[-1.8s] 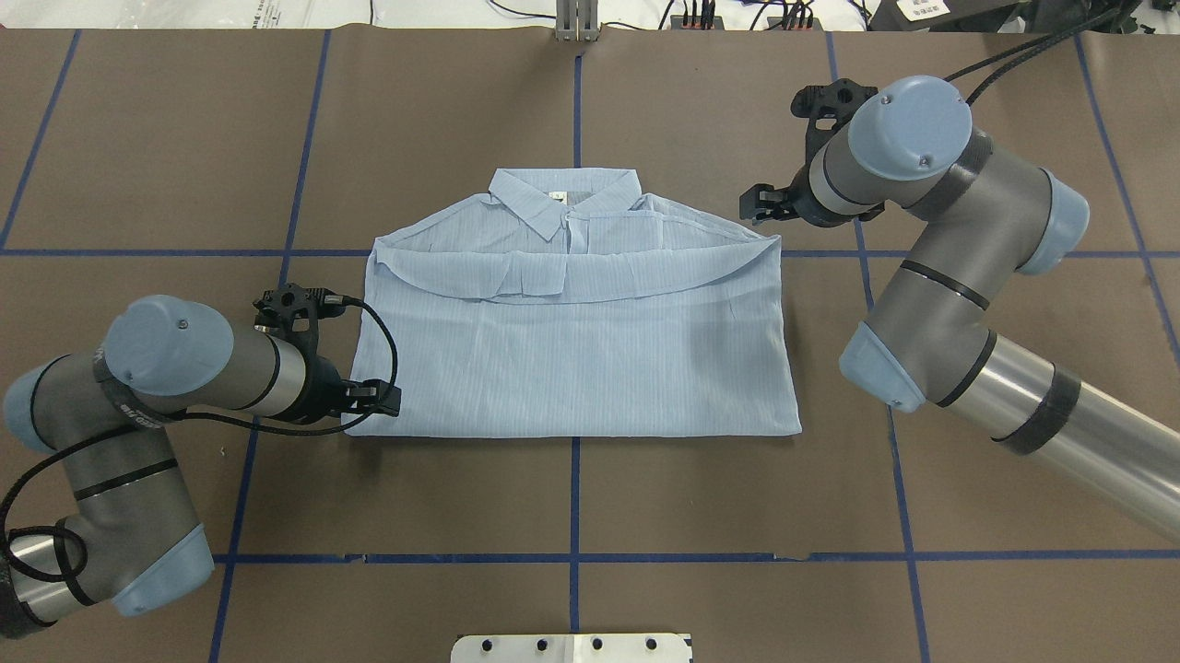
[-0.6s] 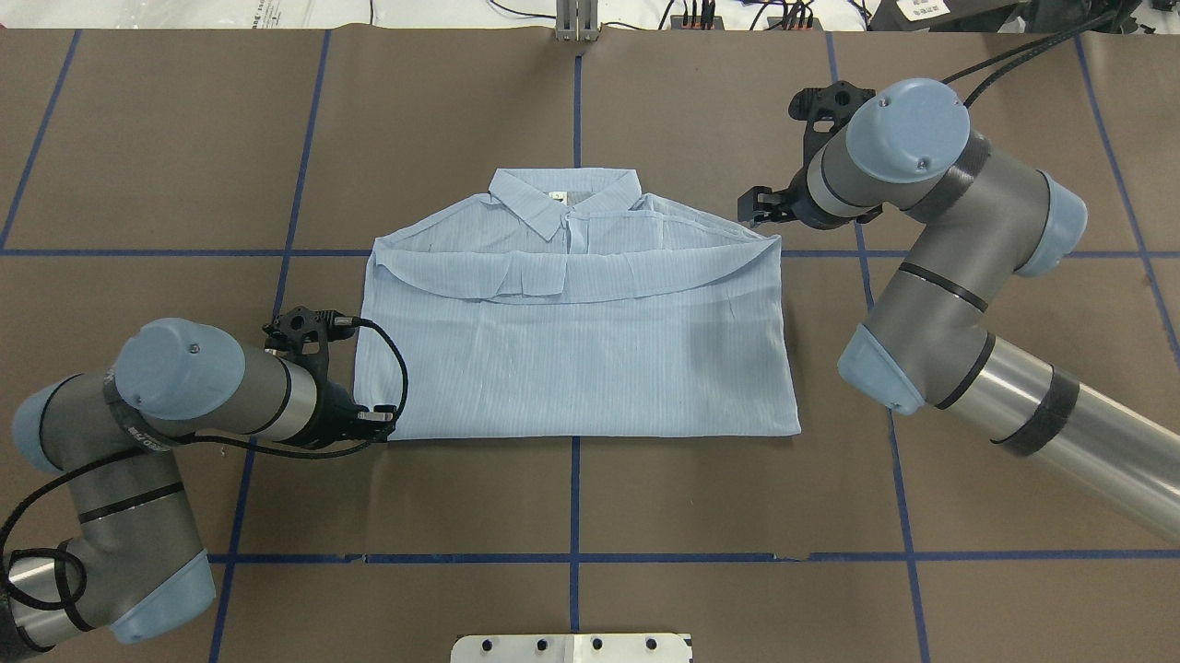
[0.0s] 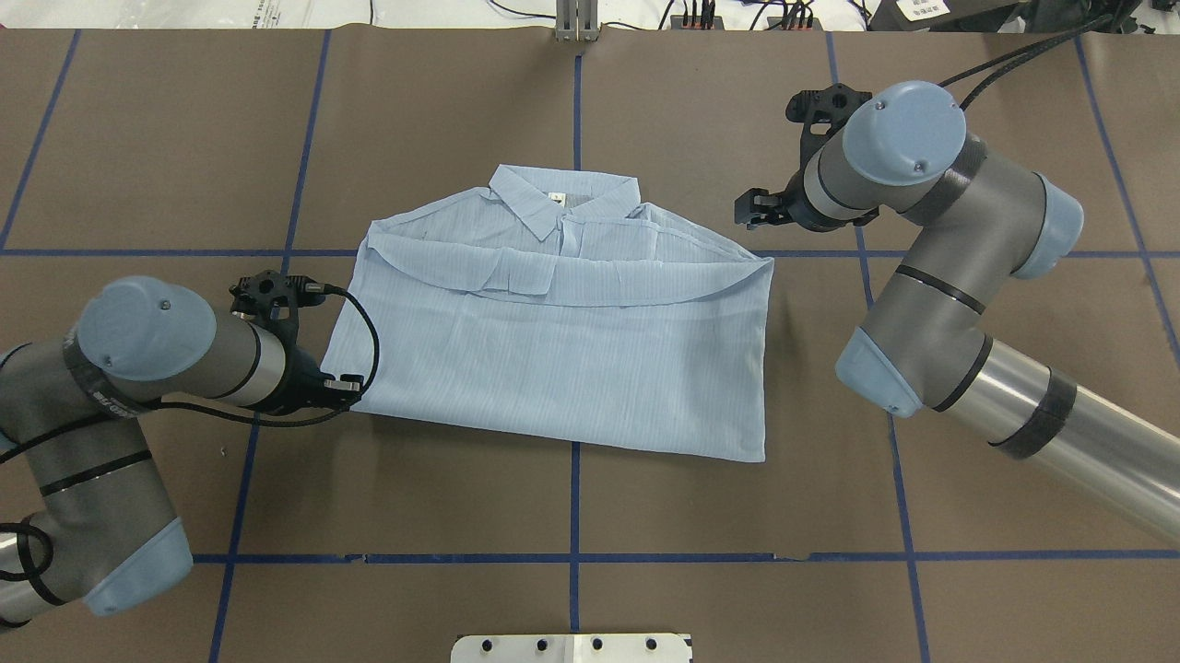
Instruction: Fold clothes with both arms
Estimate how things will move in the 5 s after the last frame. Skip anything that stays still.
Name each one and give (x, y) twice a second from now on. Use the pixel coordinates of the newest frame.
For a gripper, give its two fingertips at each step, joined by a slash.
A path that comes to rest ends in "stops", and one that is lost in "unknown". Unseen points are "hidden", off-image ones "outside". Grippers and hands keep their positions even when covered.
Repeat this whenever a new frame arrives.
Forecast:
light blue collared shirt: (559, 324) (527, 301) (495, 278) (476, 264) (474, 263) (472, 261) (472, 261) (472, 261) (472, 261) (484, 270) (549, 289)
robot's left gripper: (344, 398)/(345, 398) (283, 301)/(284, 301) (295, 182)/(296, 182) (306, 122)/(318, 125) (258, 137)/(310, 149) (253, 145)/(311, 154) (251, 148)/(309, 157) (251, 147)/(310, 156) (253, 146)/(311, 155) (256, 144)/(314, 153) (267, 146)/(325, 155)
robot's right gripper: (752, 223)/(820, 224) (748, 223)/(816, 225) (737, 225)/(805, 226) (722, 221)/(791, 223) (641, 221)/(706, 236) (599, 236)/(654, 259) (598, 233)/(644, 253) (599, 232)/(637, 248) (615, 243)/(619, 244) (639, 255)/(640, 256) (716, 297)/(717, 297)

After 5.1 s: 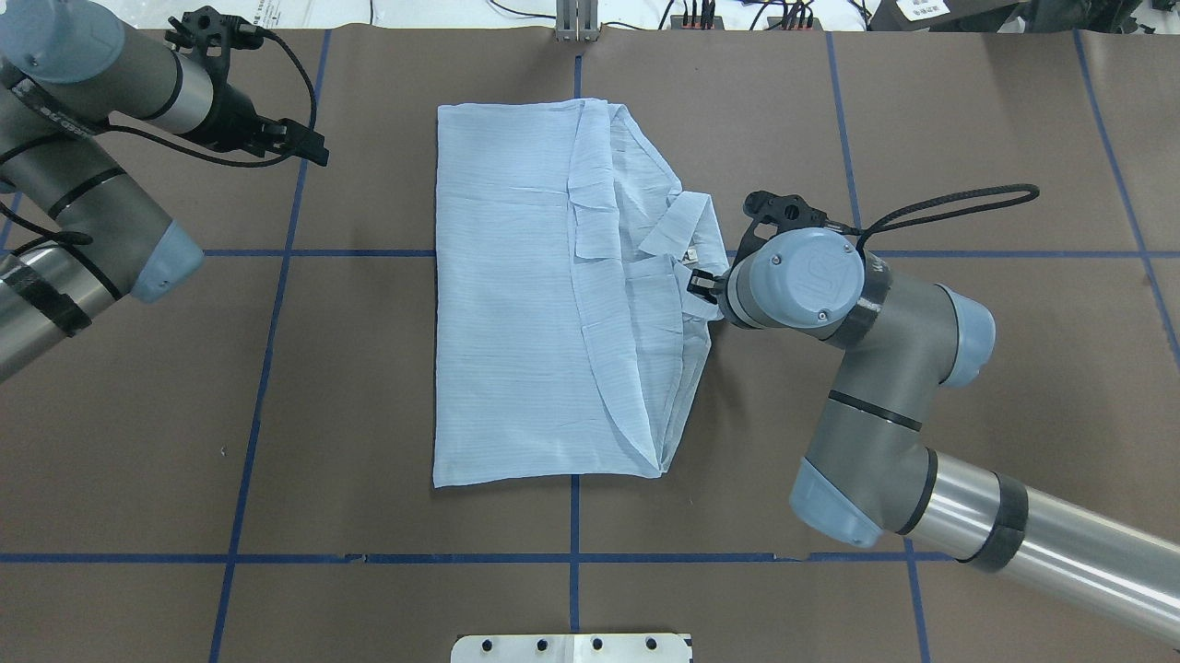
light blue collared shirt: (560, 293) (585, 303) stops
robot's left gripper: (267, 149)/(325, 158) (267, 154)/(324, 163) (265, 157)/(322, 166) (262, 164)/(319, 173) (258, 171)/(314, 179) stops
robot's right gripper: (725, 302)/(725, 302) (750, 320)/(751, 320) (740, 327)/(772, 334) (668, 327)/(740, 326) (624, 413)/(692, 388) (625, 439)/(679, 398) (640, 438)/(676, 400) (633, 445)/(664, 410) (638, 438)/(661, 413) (674, 413)/(676, 411) (671, 421)/(672, 420)

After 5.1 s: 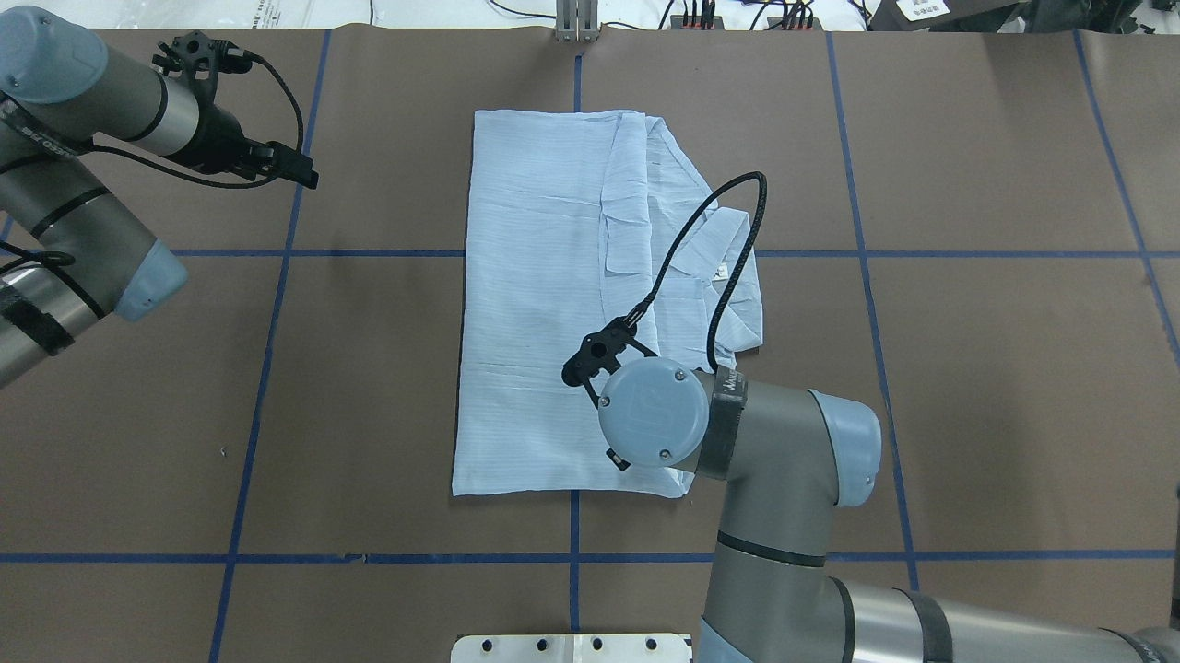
robot's left gripper: (259, 173)/(314, 182) (258, 174)/(314, 182) (258, 174)/(314, 183) (258, 174)/(314, 183) (259, 174)/(314, 182) (258, 174)/(314, 182) (259, 173)/(315, 182) (272, 177)/(327, 187) (294, 225)/(349, 230) (321, 269)/(378, 270) (325, 305)/(384, 305)
robot's right gripper: (660, 425)/(666, 419) (625, 441)/(645, 423) (632, 449)/(647, 435) (647, 436)/(647, 435) (703, 433)/(703, 433) (717, 443)/(721, 441) (680, 401)/(735, 382) (691, 328)/(766, 318) (709, 323)/(786, 322) stops

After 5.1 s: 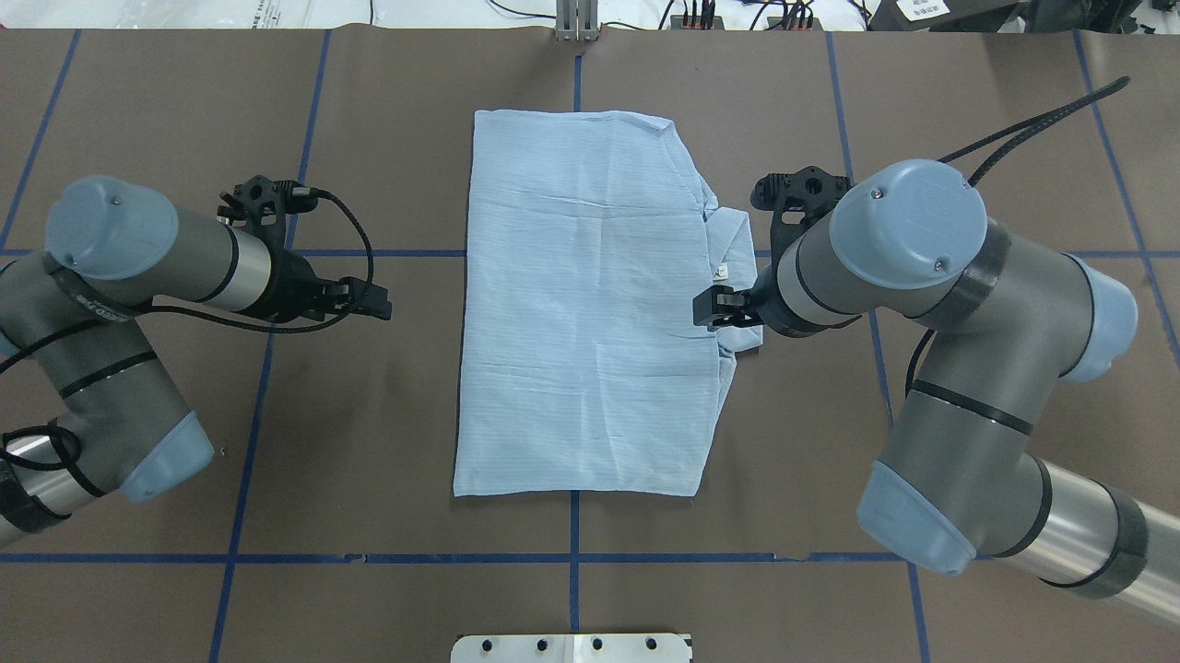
robot's left gripper: (329, 314)/(389, 313) (374, 371)/(436, 366) (430, 420)/(493, 414) (444, 450)/(501, 446) (454, 474)/(498, 472) (461, 479)/(496, 478) (478, 479)/(479, 479) (484, 476)/(485, 476) stops
robot's right gripper: (712, 323)/(789, 325) (712, 322)/(789, 325) (711, 323)/(788, 326) (711, 323)/(788, 326) (712, 323)/(789, 325) (712, 324)/(789, 326) (720, 327)/(797, 333) (717, 356)/(786, 385) (675, 429)/(734, 473) (662, 445)/(707, 492) (653, 441)/(695, 490)

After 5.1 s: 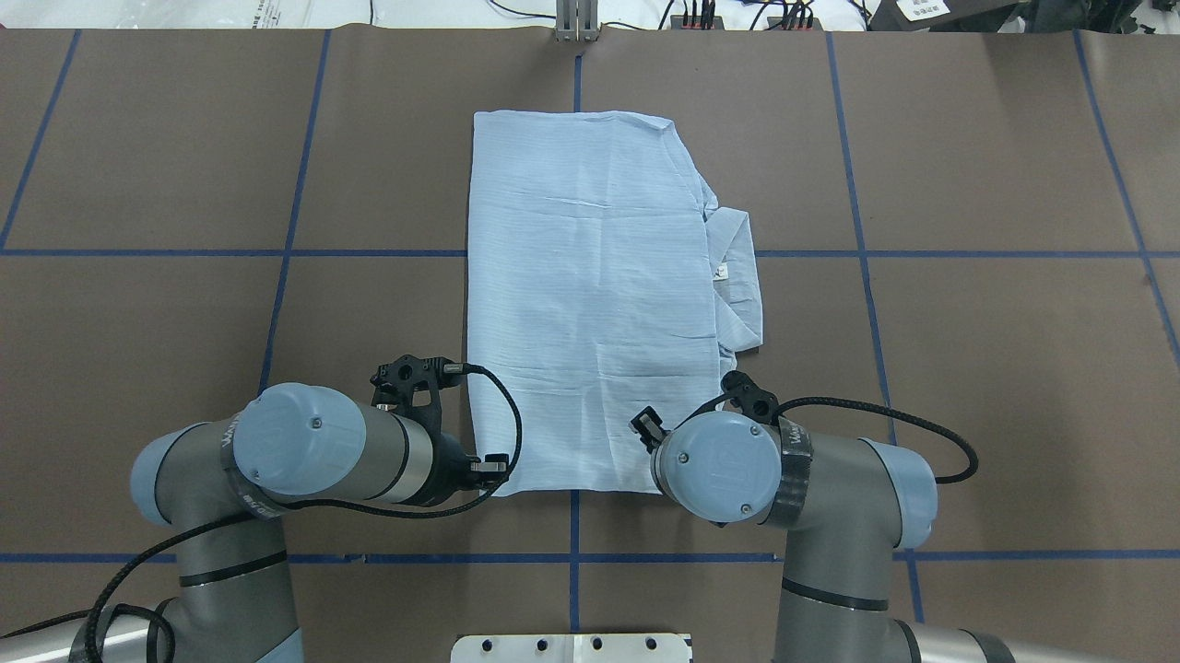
light blue collared shirt: (596, 304) (596, 304) (596, 304) (596, 304) (596, 305) (598, 318) (604, 363) (608, 371) (611, 342) (613, 320) (613, 306)
robot's left gripper: (490, 478)/(490, 478) (489, 479)/(490, 479) (488, 479)/(489, 479) (488, 479)/(489, 479) (491, 480)/(491, 480) (497, 481)/(498, 481) (498, 504)/(498, 504) (487, 483)/(488, 483) (496, 339)/(497, 339) (511, 249)/(512, 249) (521, 222)/(522, 222)
robot's right gripper: (652, 443)/(694, 491) (648, 454)/(690, 502) (641, 457)/(674, 497) (648, 470)/(653, 477) (649, 469)/(650, 470) (651, 477)/(652, 478) (657, 533)/(658, 534) (675, 493)/(677, 495) (667, 363)/(668, 364) (667, 260)/(668, 261) (663, 213)/(664, 213)

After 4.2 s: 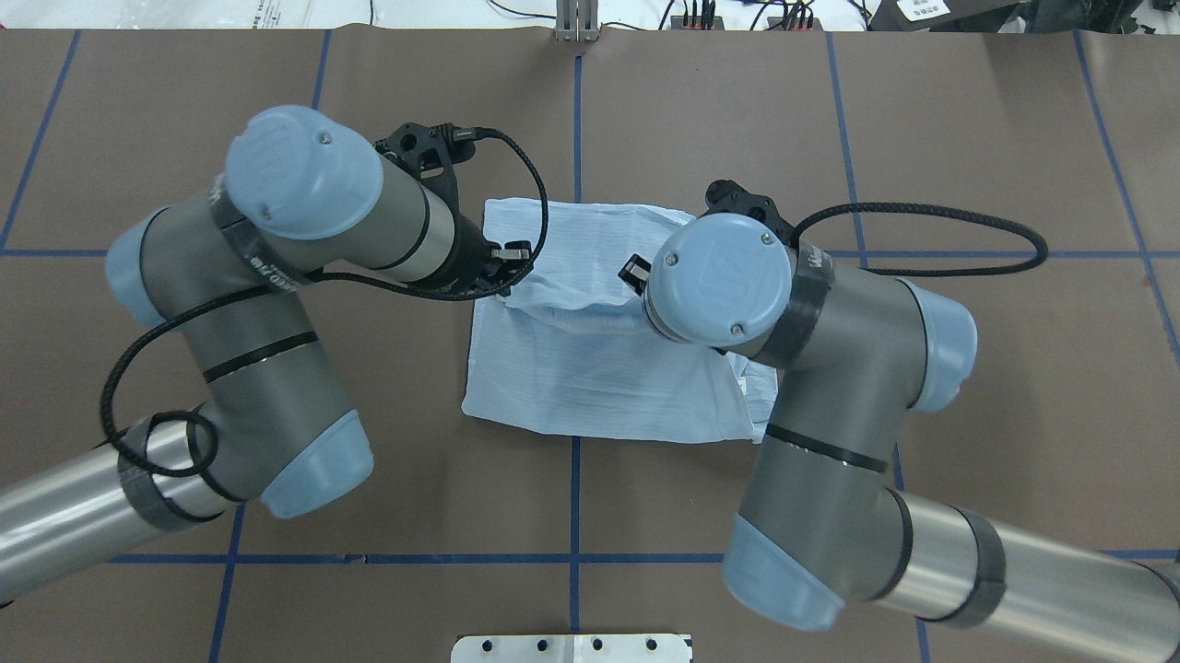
light blue collared shirt: (612, 328) (613, 313) (614, 298) stops
robot's left gripper: (504, 286)/(504, 286) (520, 228)/(520, 228) (516, 219)/(516, 219) (496, 193)/(501, 193) (470, 200)/(530, 195) (456, 221)/(519, 223) (437, 233)/(499, 237) stops
robot's right gripper: (669, 310)/(670, 311) (660, 226)/(661, 227) (669, 212)/(670, 212) (665, 208)/(669, 210) (643, 181)/(696, 200) (664, 200)/(727, 215) (664, 272)/(732, 284) (684, 322)/(753, 333) (683, 355)/(752, 363) (698, 364)/(766, 371) (699, 375)/(767, 381)

